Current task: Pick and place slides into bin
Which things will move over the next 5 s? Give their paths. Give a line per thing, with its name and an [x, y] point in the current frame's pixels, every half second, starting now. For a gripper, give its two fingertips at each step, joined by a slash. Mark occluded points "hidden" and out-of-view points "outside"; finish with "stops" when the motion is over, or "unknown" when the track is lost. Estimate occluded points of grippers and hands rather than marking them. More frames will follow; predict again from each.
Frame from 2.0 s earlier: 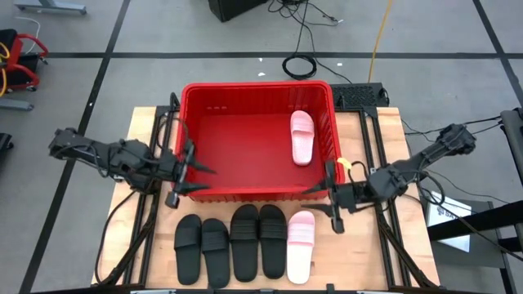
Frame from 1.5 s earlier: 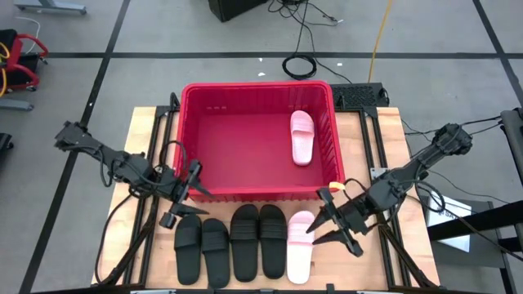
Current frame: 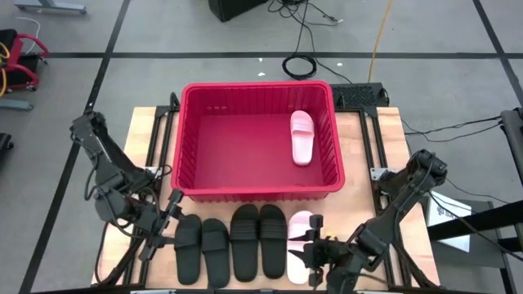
pink slide sandal: [300, 247] [300, 247] [300, 247] [300, 247] [300, 247] [300, 245] [301, 242] [302, 240] [303, 237] stops
robot's right gripper: [289, 251]/[289, 241] [290, 254]/[290, 245] [296, 251]/[297, 243] [300, 259]/[301, 251] [297, 262]/[297, 253] [298, 249]/[298, 241] [302, 242]/[302, 235] [302, 235]/[303, 227] [305, 228]/[306, 221] [307, 223]/[308, 216] [306, 222]/[306, 221]

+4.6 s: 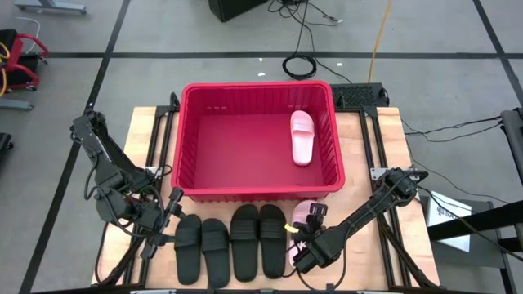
pink slide sandal: [304, 234] [304, 234] [305, 243] [306, 252] [304, 259] [301, 265] [303, 227] [293, 171] [288, 135] [282, 126] [279, 128]
robot's left gripper: [197, 229]/[191, 243] [197, 229]/[191, 243] [197, 229]/[191, 243] [197, 229]/[191, 243] [196, 230]/[189, 245] [196, 231]/[189, 245] [203, 203]/[200, 218] [202, 150]/[204, 164] [203, 128]/[207, 140] [202, 111]/[208, 121] [201, 105]/[207, 115]
robot's right gripper: [307, 222]/[308, 216] [306, 223]/[306, 222] [306, 226]/[306, 226] [307, 233]/[307, 233] [295, 245]/[295, 245] [289, 248]/[289, 248] [295, 205]/[295, 205] [291, 152]/[291, 152] [290, 114]/[291, 114] [283, 107]/[283, 107] [278, 109]/[278, 109]

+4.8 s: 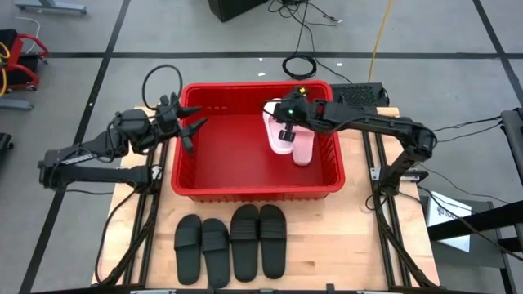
pink slide sandal: [279, 127] [279, 129] [280, 131] [280, 133] stops
robot's right gripper: [280, 109]/[280, 109] [280, 111]/[280, 111] [283, 115]/[283, 115] [282, 119]/[282, 119] [284, 117]/[284, 117] [283, 118]/[284, 115] [282, 124]/[285, 116] [280, 127]/[283, 118] [287, 130]/[289, 122] [283, 129]/[285, 120] [274, 122]/[277, 113]

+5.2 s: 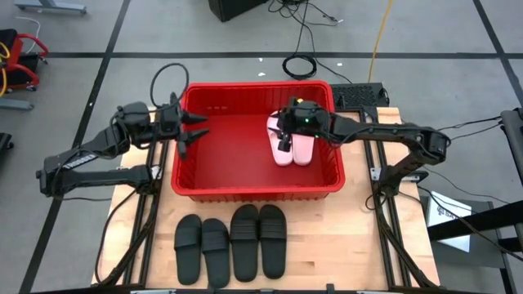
robot's left gripper: [208, 120]/[210, 130] [212, 147]/[209, 159] [218, 174]/[213, 187] [218, 213]/[210, 226] [222, 226]/[216, 240] [216, 232]/[212, 247] [221, 248]/[219, 262] [218, 255]/[216, 271] stops
robot's right gripper: [267, 126]/[269, 116] [258, 144]/[260, 134] [262, 170]/[263, 157] [269, 210]/[267, 196] [274, 241]/[269, 227] [278, 252]/[273, 238] [277, 249]/[274, 235] [276, 252]/[274, 239] [267, 254]/[265, 242] [270, 247]/[268, 236] [271, 249]/[268, 239]

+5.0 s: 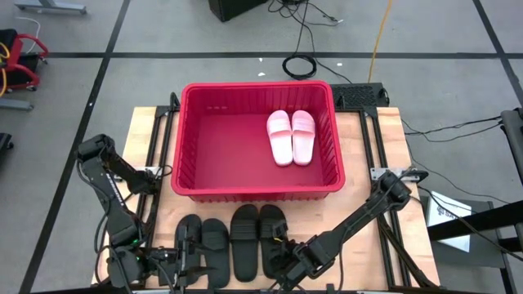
black slide sandal: [273, 241] [273, 241] [273, 240] [273, 238] [272, 237] [272, 235] [275, 239] [281, 247] [279, 261] [269, 262] [263, 248]
robot's right gripper: [271, 249]/[268, 239] [268, 244]/[265, 235] [270, 236]/[266, 227] [269, 229]/[266, 221] [268, 224]/[267, 220] [268, 224]/[268, 223] [269, 225]/[269, 225] [273, 233]/[273, 233] [269, 245]/[269, 244] [259, 254]/[259, 253] [252, 235]/[252, 235]

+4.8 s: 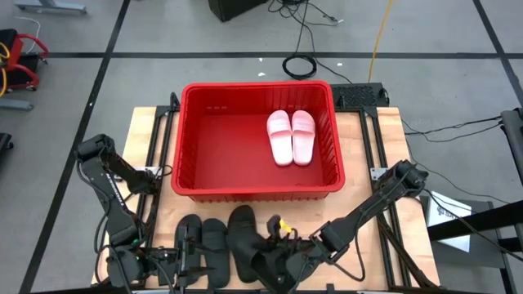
black slide sandal: [263, 263] [263, 225] [262, 181] [263, 149] [267, 131] [268, 122] [264, 129] [261, 130] [259, 131] stops
robot's left gripper: [218, 255]/[217, 270] [217, 217]/[218, 233] [214, 170]/[217, 185] [204, 131]/[208, 144] [207, 108]/[213, 120] [212, 93]/[216, 104] [222, 92]/[226, 102] [219, 94]/[222, 103] [218, 95]/[222, 104] [220, 97]/[223, 107] [221, 99]/[224, 109]
robot's right gripper: [252, 247]/[252, 246] [257, 214]/[257, 214] [260, 162]/[260, 162] [263, 129]/[263, 129] [267, 110]/[267, 109] [269, 105]/[270, 104] [263, 115]/[263, 114] [258, 114]/[259, 113] [255, 117]/[255, 116] stops

